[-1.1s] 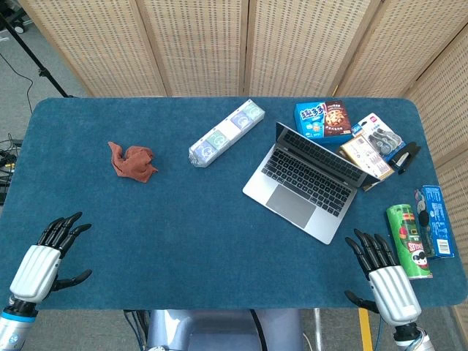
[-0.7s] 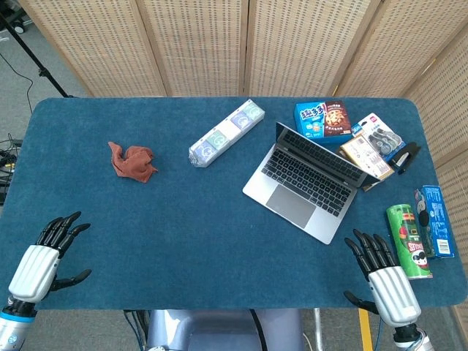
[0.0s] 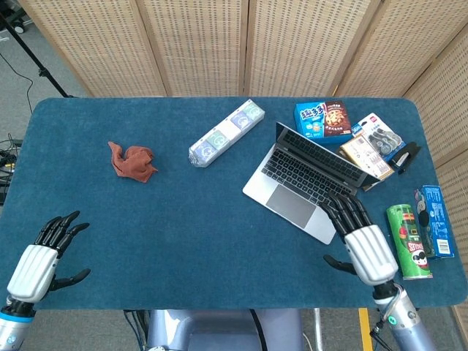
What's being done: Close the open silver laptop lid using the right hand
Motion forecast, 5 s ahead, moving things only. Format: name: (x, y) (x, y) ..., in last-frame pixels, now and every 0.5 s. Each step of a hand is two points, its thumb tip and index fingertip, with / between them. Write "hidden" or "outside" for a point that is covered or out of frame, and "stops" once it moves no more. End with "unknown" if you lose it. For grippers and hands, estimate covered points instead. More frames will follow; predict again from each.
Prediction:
silver laptop: (307, 183) (307, 183) (307, 183) (307, 183) (307, 183) (307, 183) (306, 184) (303, 188) (301, 191) stops
left robot hand: (89, 270)/(89, 224) (92, 273)/(92, 227) (96, 276)/(98, 230) (100, 280)/(105, 234) (103, 283)/(108, 237) (105, 284)/(113, 239) (107, 286)/(115, 241) (107, 287)/(116, 242) stops
right robot hand: (325, 257)/(321, 203) (302, 230)/(291, 178) (313, 204)/(303, 154) (339, 185)/(326, 137) (337, 191)/(322, 143) (337, 192)/(322, 144) (337, 198)/(321, 148) (333, 213)/(318, 162) (328, 230)/(314, 179) (324, 246)/(309, 196) (319, 260)/(303, 209)

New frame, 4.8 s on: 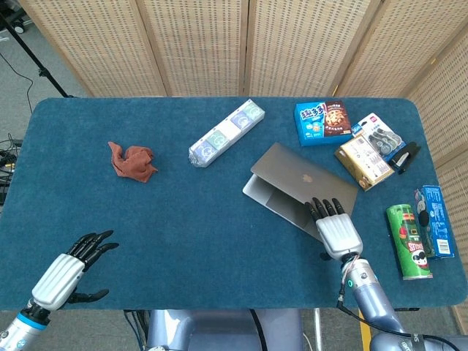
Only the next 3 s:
left robot hand: (108, 290)/(118, 244) (107, 291)/(118, 245) (108, 292)/(119, 246) (110, 294)/(121, 248) (108, 291)/(118, 245) (105, 282)/(110, 236) (107, 279)/(110, 233)
right robot hand: (321, 255)/(306, 203) (315, 266)/(300, 217) (312, 276)/(298, 230) (309, 278)/(295, 233) (314, 265)/(297, 217) (316, 260)/(299, 209) (361, 272)/(366, 218)

